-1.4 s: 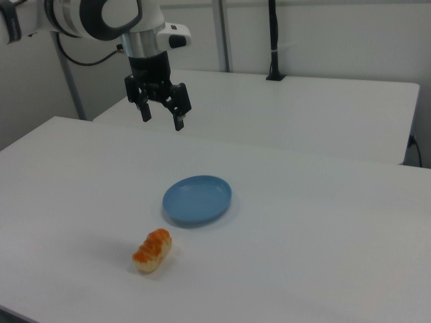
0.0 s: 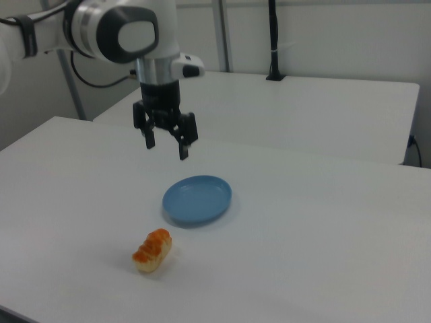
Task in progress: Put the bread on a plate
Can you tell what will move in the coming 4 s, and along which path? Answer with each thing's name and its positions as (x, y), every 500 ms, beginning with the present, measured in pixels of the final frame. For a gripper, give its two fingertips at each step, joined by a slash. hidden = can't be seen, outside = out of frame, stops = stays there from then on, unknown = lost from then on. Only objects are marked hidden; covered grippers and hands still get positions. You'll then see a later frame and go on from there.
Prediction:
orange-topped bread roll: (152, 250) (152, 250) (152, 250) (152, 250) (152, 250) (169, 232) (188, 212) (201, 199) (203, 200)
gripper: (183, 157)/(152, 147) (169, 190)/(138, 181) (163, 223)/(132, 215) (164, 245)/(134, 239) (164, 257)/(142, 253) (168, 235)/(158, 234) (195, 196)/(186, 193) (209, 207)/(193, 202) (212, 176)/(189, 169)

